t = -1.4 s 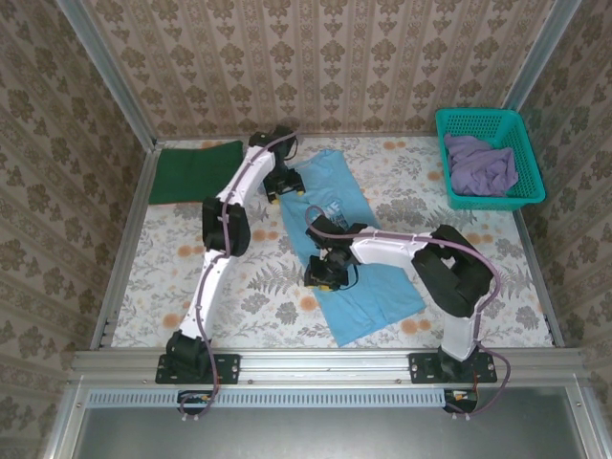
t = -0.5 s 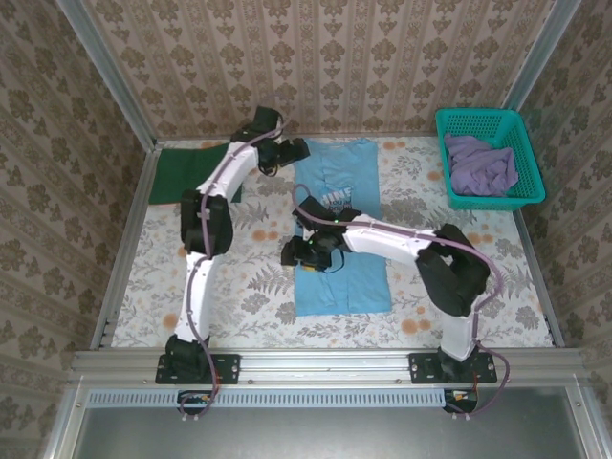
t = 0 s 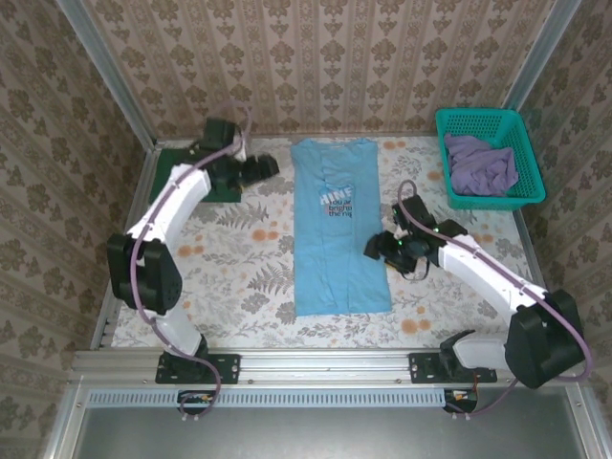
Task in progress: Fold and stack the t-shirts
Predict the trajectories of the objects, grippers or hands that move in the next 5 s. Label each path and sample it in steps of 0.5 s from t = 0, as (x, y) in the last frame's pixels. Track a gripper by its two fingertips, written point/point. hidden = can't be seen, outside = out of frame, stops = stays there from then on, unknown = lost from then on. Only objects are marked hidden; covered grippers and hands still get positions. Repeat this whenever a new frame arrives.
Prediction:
light blue t-shirt: (339, 228) (339, 228) (339, 228) (339, 228) (338, 240) (338, 227) (338, 212) (338, 205) (338, 205) (336, 211) (334, 216)
robot's left gripper: (255, 183)/(276, 173) (286, 302)/(303, 297) (293, 311)/(306, 308) (300, 311)/(300, 311) (286, 322)/(286, 322) (291, 286)/(291, 286) (293, 219)/(293, 219) (300, 208)/(300, 208) (294, 204)/(301, 197) (291, 209)/(301, 201) (315, 251)/(321, 248)
robot's right gripper: (367, 255)/(384, 264) (384, 305)/(400, 311) (379, 305)/(392, 310) (383, 304)/(384, 305) (383, 326)/(384, 326) (379, 292)/(380, 293) (378, 229)/(378, 230) (379, 214)/(380, 214) (375, 202)/(378, 204) (379, 207)/(388, 217) (363, 247)/(367, 250)

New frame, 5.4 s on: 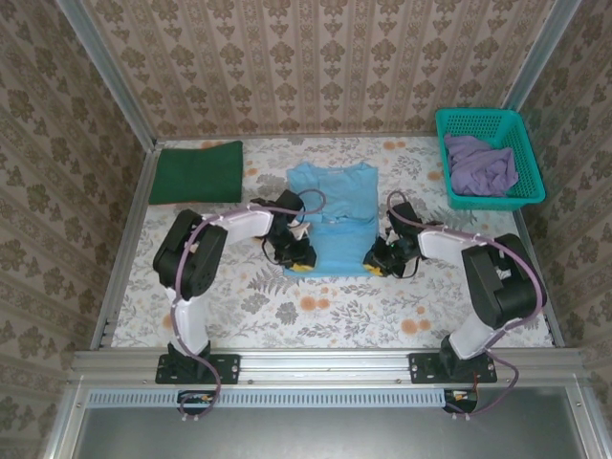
light blue t-shirt: (333, 221) (333, 228) (333, 236) (334, 243) (334, 242) (333, 239) (333, 232) stops
robot's left gripper: (304, 270)/(311, 269) (282, 289)/(294, 287) (296, 255)/(309, 249) (294, 239)/(311, 230) (300, 220)/(312, 214) (332, 243)/(341, 242) (333, 232)/(346, 227) (296, 212)/(318, 201) (262, 286)/(276, 278) (272, 278)/(282, 271) (276, 273)/(282, 270)
robot's right gripper: (366, 266)/(371, 270) (369, 280)/(378, 286) (361, 254)/(366, 257) (365, 241)/(370, 244) (365, 223)/(372, 229) (365, 228)/(369, 231) (367, 233)/(372, 238) (380, 229)/(396, 243) (360, 284)/(375, 292) (359, 287)/(370, 294) (366, 290)/(370, 293)

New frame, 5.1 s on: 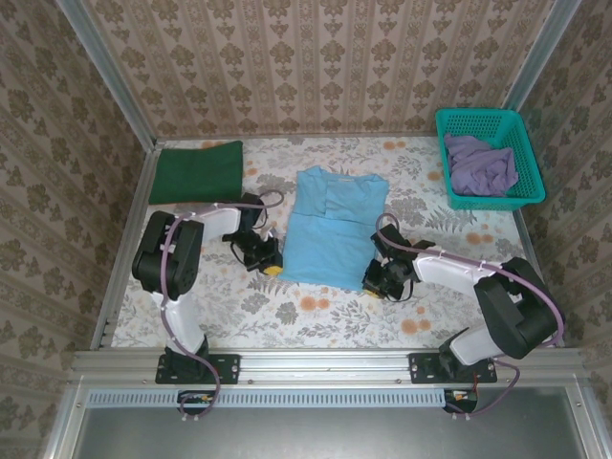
light blue t-shirt: (334, 229) (334, 228) (334, 228) (335, 228) (333, 230) (330, 244) (328, 251) (328, 243) (328, 236) (328, 231) (329, 226)
robot's left gripper: (280, 272)/(281, 272) (278, 270)/(279, 270) (271, 280)/(281, 275) (278, 278)/(287, 274) (278, 276)/(278, 276) (277, 296)/(277, 296) (277, 302)/(277, 302) (284, 267)/(284, 267) (291, 224)/(291, 224) (292, 184)/(293, 182) (277, 183)/(287, 171)
robot's right gripper: (367, 290)/(369, 291) (369, 280)/(370, 281) (368, 284)/(368, 284) (369, 288)/(370, 288) (369, 288)/(370, 288) (368, 304)/(369, 304) (364, 319)/(365, 319) (373, 289)/(373, 289) (372, 248)/(372, 249) (373, 201)/(373, 202) (374, 186)/(385, 201)

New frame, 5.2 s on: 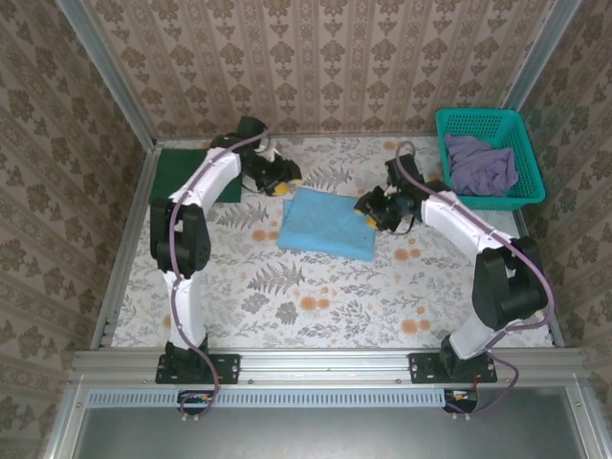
light blue t-shirt: (329, 224) (329, 225) (331, 229) (334, 234) (333, 235) (324, 230) (317, 227) (314, 229) (318, 234) stops
robot's left gripper: (289, 190)/(301, 183) (306, 245)/(315, 240) (277, 255)/(290, 249) (314, 197)/(323, 194) (314, 203)/(322, 200) (286, 198)/(299, 192) (335, 223)/(339, 221) (321, 254)/(325, 252) (281, 264)/(292, 262) (257, 235)/(275, 227) (270, 236)/(287, 230)
robot's right gripper: (358, 211)/(367, 221) (354, 254)/(359, 260) (357, 260)/(364, 267) (367, 220)/(371, 224) (374, 214)/(377, 217) (374, 209)/(381, 216) (339, 234)/(341, 236) (337, 247)/(338, 248) (342, 252)/(343, 254) (341, 247)/(352, 257) (341, 247)/(352, 256)

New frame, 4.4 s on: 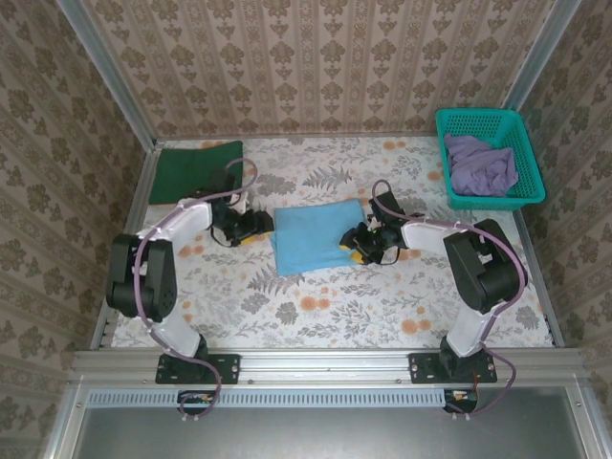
light blue t-shirt: (320, 237) (320, 237) (318, 232) (311, 213) (304, 195) (275, 181) (242, 168) (214, 160) (204, 168) (203, 177) (203, 177)
robot's left gripper: (254, 240)/(272, 232) (266, 239)/(285, 232) (273, 233)/(287, 228) (288, 215)/(289, 215) (280, 182)/(281, 182) (260, 151)/(261, 151) (215, 142)/(216, 142) (194, 136)/(195, 136) (168, 152)/(171, 151) (133, 137)/(168, 133) (192, 171)/(223, 155)
robot's right gripper: (342, 247)/(351, 256) (341, 247)/(352, 257) (341, 247)/(352, 256) (340, 238)/(353, 248) (364, 230)/(378, 241) (374, 239)/(388, 251) (371, 237)/(385, 249) (363, 230)/(378, 241) (358, 229)/(373, 239) (361, 230)/(376, 240) (390, 187)/(423, 202)

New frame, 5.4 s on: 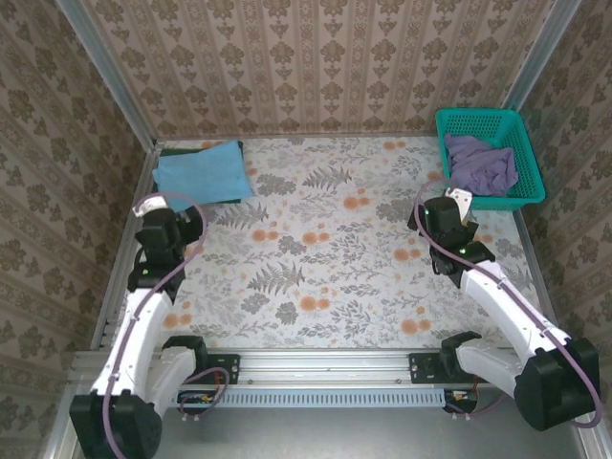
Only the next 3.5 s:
robot's left gripper: (155, 226)/(190, 210) (152, 262)/(187, 250) (169, 251)/(203, 242) (176, 221)/(209, 217) stops
robot's right gripper: (423, 210)/(459, 222) (426, 227)/(463, 234) (421, 241)/(457, 243) (413, 216)/(448, 218) (405, 219)/(438, 217) (412, 208)/(445, 209) stops

